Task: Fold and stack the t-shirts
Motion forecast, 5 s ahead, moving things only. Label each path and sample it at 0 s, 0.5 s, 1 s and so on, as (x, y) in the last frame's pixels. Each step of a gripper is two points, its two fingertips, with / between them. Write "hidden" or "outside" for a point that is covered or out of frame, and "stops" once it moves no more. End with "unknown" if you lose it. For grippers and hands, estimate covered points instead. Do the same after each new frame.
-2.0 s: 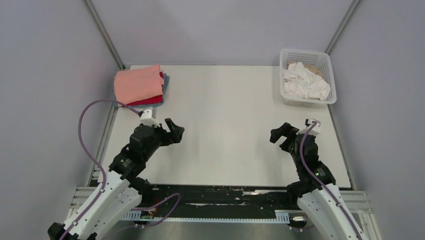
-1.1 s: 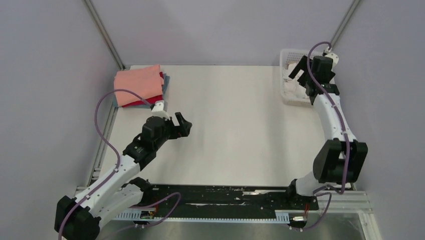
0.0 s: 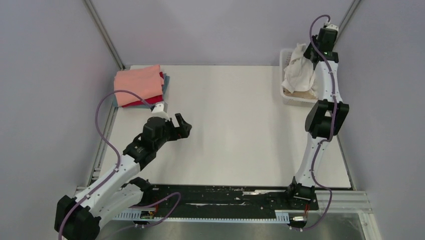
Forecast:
white t-shirt: (303, 72) (285, 43) (221, 95) (219, 123) (228, 129) (237, 135) (243, 137) (243, 137) (235, 132) (233, 111) (221, 97)
robot's left gripper: (174, 128)/(190, 125) (170, 130)/(185, 127) (159, 140)/(175, 134) (158, 147)/(174, 140) (178, 134)/(195, 129) (202, 121)/(210, 119) (204, 129)/(204, 129) (200, 134)/(200, 134) (193, 128)/(193, 128) (164, 98)/(164, 98) (115, 79)/(115, 79)
robot's right gripper: (309, 53)/(310, 53) outside (210, 76)/(211, 76) (232, 105)/(235, 104) (257, 119)/(278, 122) (246, 131)/(266, 130) (218, 155)/(236, 147) (222, 157)/(230, 154) (244, 141)/(245, 141) (297, 92)/(298, 92) (327, 65)/(328, 65)

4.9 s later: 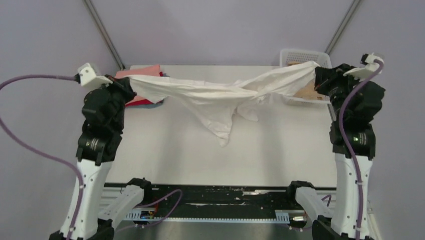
white t-shirt: (221, 95) (221, 106) (221, 117) (221, 127) (223, 128) (224, 129) (227, 130) (232, 124) (224, 128) (226, 133) (230, 137)
robot's left gripper: (126, 77)/(126, 77) (60, 93)/(60, 93) (112, 62)/(112, 62) (138, 101)/(154, 93) (174, 99)/(190, 93) (191, 127)/(206, 121) (216, 153)/(231, 146) (212, 138)/(229, 133) (182, 128)/(197, 120) (179, 138)/(193, 129) (180, 161)/(196, 153)
robot's right gripper: (319, 68)/(320, 68) (362, 60)/(363, 60) (313, 43)/(314, 44) (270, 70)/(287, 72) (247, 92)/(265, 94) (245, 140)/(263, 146) (232, 104)/(248, 109) (236, 100)/(253, 101) (250, 131)/(268, 136) (266, 133)/(282, 144) (268, 137)/(284, 147)

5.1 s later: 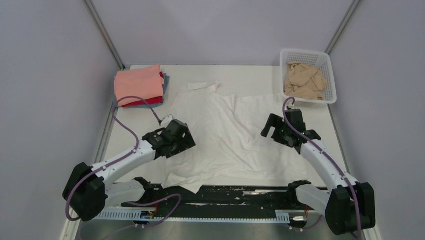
robot's left gripper: (176, 151)/(193, 143) (181, 102)/(194, 92) (184, 86)/(193, 75) (188, 85)/(197, 74) (195, 80)/(205, 70) (201, 79)/(210, 69) (198, 88)/(210, 79) (205, 82)/(206, 82) (200, 67)/(205, 53) (182, 77)/(194, 65) (190, 115)/(203, 106)
robot's right gripper: (262, 133)/(280, 140) (252, 129)/(270, 133) (249, 130)/(267, 134) (250, 132)/(268, 135) (251, 132)/(269, 136) (252, 132)/(270, 136) (252, 133)/(270, 136) (252, 132)/(270, 136) (253, 132)/(271, 136) (252, 132)/(271, 136) (255, 135)/(273, 140)

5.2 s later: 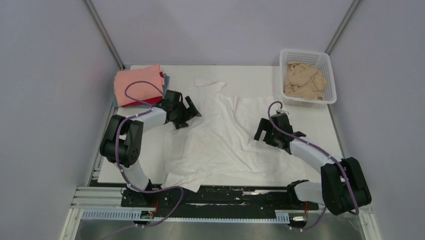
white t-shirt: (227, 139) (224, 148) (224, 150) (223, 149) (222, 147) (221, 145) (221, 145) (222, 139) (223, 127) (224, 118) (224, 118)
robot's left gripper: (188, 125)/(201, 116) (175, 149)/(190, 140) (182, 109)/(196, 100) (185, 101)/(198, 93) (185, 86)/(197, 77) (179, 78)/(191, 68) (177, 120)/(193, 113) (178, 130)/(194, 123) (181, 107)/(194, 99) (179, 105)/(194, 98) (179, 153)/(197, 149)
robot's right gripper: (255, 137)/(273, 143) (254, 151)/(271, 157) (248, 142)/(265, 146) (248, 143)/(265, 147) (249, 143)/(266, 146) (250, 143)/(268, 146) (254, 129)/(272, 133) (251, 122)/(269, 126) (250, 98)/(267, 102) (250, 99)/(267, 102) (259, 125)/(278, 131)

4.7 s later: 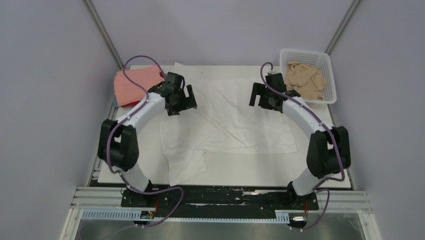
white t-shirt: (224, 118) (223, 118) (223, 118) (222, 117) (222, 117) (222, 117) (222, 121) (221, 127) (223, 127) (224, 122) (224, 118)
robot's left gripper: (180, 114)/(196, 108) (173, 171)/(192, 168) (174, 179)/(188, 177) (182, 176)/(182, 176) (183, 176)/(183, 176) (182, 176)/(182, 176) (180, 180)/(180, 180) (175, 186)/(175, 186) (184, 163)/(184, 163) (181, 135)/(181, 135) (178, 121)/(178, 121)
robot's right gripper: (252, 103)/(271, 107) (260, 131)/(278, 137) (261, 133)/(280, 139) (274, 133)/(292, 143) (283, 145)/(295, 155) (288, 145)/(291, 149) (287, 146)/(288, 146) (291, 155)/(292, 156) (289, 154)/(291, 155) (289, 143)/(290, 144) (291, 132)/(292, 133)

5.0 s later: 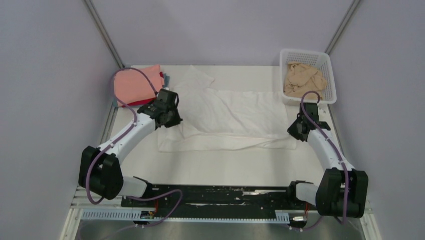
white t-shirt: (224, 118) (223, 116) (222, 115) (222, 115) (222, 115) (222, 115) (222, 117) (221, 124) (218, 132) (216, 139) (216, 139)
robot's left gripper: (178, 122)/(178, 122) (180, 110)/(180, 110) (171, 115)/(188, 109) (180, 122)/(195, 115) (191, 100)/(205, 93) (180, 119)/(194, 112) (174, 137)/(189, 128) (171, 145)/(184, 135) (170, 163)/(184, 151) (159, 173)/(173, 160) (173, 150)/(188, 140)
robot's right gripper: (291, 133)/(292, 134) (287, 124)/(289, 126) (275, 115)/(292, 124) (263, 127)/(279, 134) (264, 127)/(281, 135) (264, 128)/(281, 136) (269, 132)/(285, 142) (271, 136)/(285, 148) (268, 153)/(282, 166) (271, 158)/(286, 173) (260, 149)/(277, 158)

